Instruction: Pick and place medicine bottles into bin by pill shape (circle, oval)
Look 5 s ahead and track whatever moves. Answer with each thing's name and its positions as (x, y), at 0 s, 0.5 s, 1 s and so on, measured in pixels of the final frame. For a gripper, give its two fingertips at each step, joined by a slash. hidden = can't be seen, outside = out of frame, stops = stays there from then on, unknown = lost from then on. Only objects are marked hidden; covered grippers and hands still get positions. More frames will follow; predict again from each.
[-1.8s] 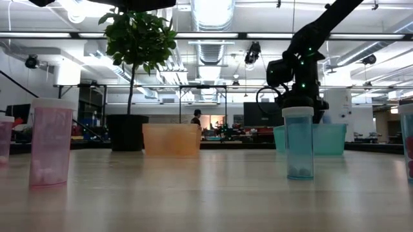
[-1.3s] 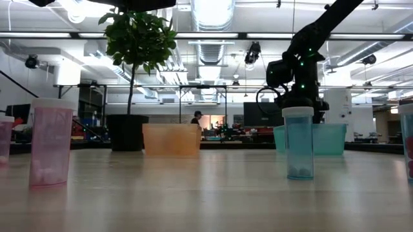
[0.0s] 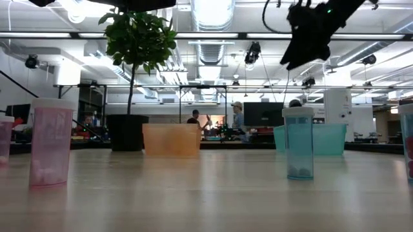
robot's left gripper: (173, 1)/outside outside outside outside outside (178, 7)/outside (20, 31)/(41, 5) (28, 68)/(49, 47) (30, 107)/(57, 90) (42, 133)/(66, 121) (47, 130)/(58, 124)
robot's right gripper: (282, 63)/(287, 69) (281, 30)/(280, 39) (292, 16)/(285, 26) outside/(294, 1) outside outside stops

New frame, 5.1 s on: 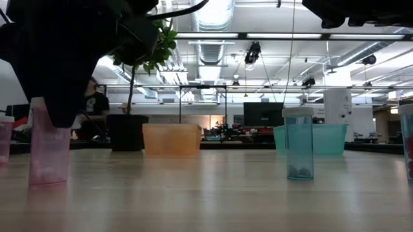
pink pill bottle with white cap: (50, 141) (128, 70) (234, 7) (253, 21) (253, 38) (254, 42) (251, 51) (247, 59) (249, 61) (254, 61) (256, 65)
robot's left gripper: (48, 130)/(57, 124) (113, 75)/(121, 64) outside (247, 18)/(252, 8) (250, 33)/(252, 30) (251, 34)/(250, 36) (245, 52)/(244, 55) (246, 49)/(245, 51) (247, 51)/(247, 54) (245, 53)/(246, 56) (253, 59)/(254, 61)
robot's right gripper: outside/(303, 0) outside/(303, 0) outside/(303, 1) (302, 17)/(295, 23) (303, 15)/(292, 27) (294, 11)/(283, 23) (278, 35)/(274, 42) (275, 44)/(272, 50) (270, 64)/(267, 69) (265, 55)/(262, 59) (273, 60)/(271, 62)

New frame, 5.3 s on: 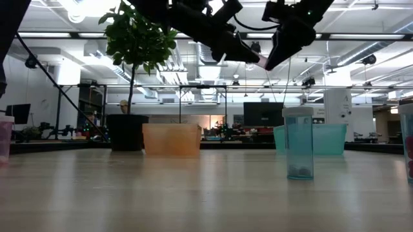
pink pill bottle with white cap: (259, 61) (259, 61) (259, 63) (259, 65) (258, 57) (250, 34) (247, 26) stops
robot's left gripper: (256, 55)/(256, 57) (255, 56)/(256, 58) (255, 56)/(256, 59) (252, 50)/(253, 55) (238, 32)/(240, 35) (237, 22)/(240, 21) (242, 24)/(246, 20) (244, 24)/(249, 21) stops
robot's right gripper: (266, 69)/(265, 69) (264, 72)/(263, 71) (264, 72)/(263, 72) (267, 83)/(266, 83) (254, 68)/(255, 69) (244, 46)/(245, 47) (241, 35)/(242, 37) (241, 36)/(242, 38) (241, 36)/(242, 38) stops

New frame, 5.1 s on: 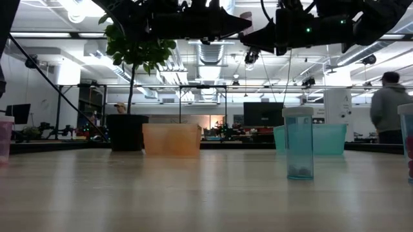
pink pill bottle with white cap: (247, 26) (243, 38) (239, 49) (234, 66) (233, 68) (234, 66) (234, 66) (234, 66) (254, 85) (280, 103) (299, 118)
robot's left gripper: (245, 23)/(247, 22) (245, 24)/(247, 23) (243, 25)/(246, 24) (231, 65)/(233, 66) (232, 63)/(234, 65) (233, 59)/(235, 60) stops
robot's right gripper: (240, 40)/(243, 43) (240, 40)/(243, 44) (247, 42)/(249, 45) (257, 45)/(260, 48) (236, 50)/(241, 54) (230, 54)/(235, 57) (231, 55)/(234, 56) (231, 55)/(234, 57) (243, 69)/(246, 70) (276, 96)/(280, 96) (289, 109)/(293, 110)

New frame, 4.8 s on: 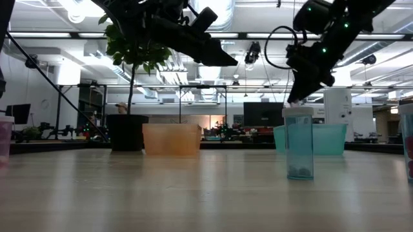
pink pill bottle with white cap: (296, 111) (304, 129) (306, 134) (306, 136) (306, 138) (307, 139) hidden hidden hidden hidden hidden
robot's left gripper: (230, 58)/(235, 61) (231, 56)/(236, 58) (231, 56)/(236, 58) (231, 56)/(235, 58) (231, 56)/(235, 59) (230, 56)/(235, 59) (230, 56)/(235, 59) (237, 48)/(241, 50) (223, 44)/(224, 38) (162, 74)/(163, 58) outside
robot's right gripper: (288, 101)/(292, 102) (291, 120)/(296, 121) (292, 122)/(298, 124) (294, 125)/(300, 126) (295, 126)/(301, 127) (295, 126)/(302, 128) (290, 113)/(298, 115) (269, 74)/(275, 76) (257, 30)/(261, 34) (257, 25)/(259, 28) (259, 32)/(261, 36)

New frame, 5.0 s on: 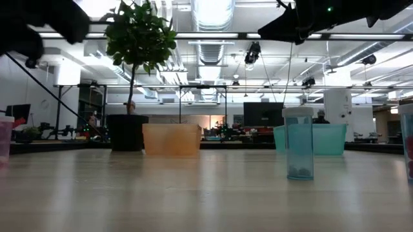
pink pill bottle with white cap: (1, 141) (1, 141) (1, 141) (2, 141) (2, 141) (3, 140) (73, 104) (146, 62) (192, 44) (211, 40) (218, 36)
robot's left gripper: outside outside outside outside (3, 150)/outside outside (51, 121)/(48, 121) (163, 63)/(163, 60) (199, 46)/(200, 42) (216, 41)/(217, 38) (227, 39)/(229, 36)
robot's right gripper: (259, 32)/(261, 36) (259, 31)/(261, 36) (259, 31)/(261, 36) (259, 32)/(261, 36) (259, 32)/(261, 36) (259, 32)/(261, 37) (256, 41)/(257, 47) (239, 67)/(239, 72) (231, 54)/(231, 61) (229, 47)/(228, 55) (229, 41)/(228, 49)

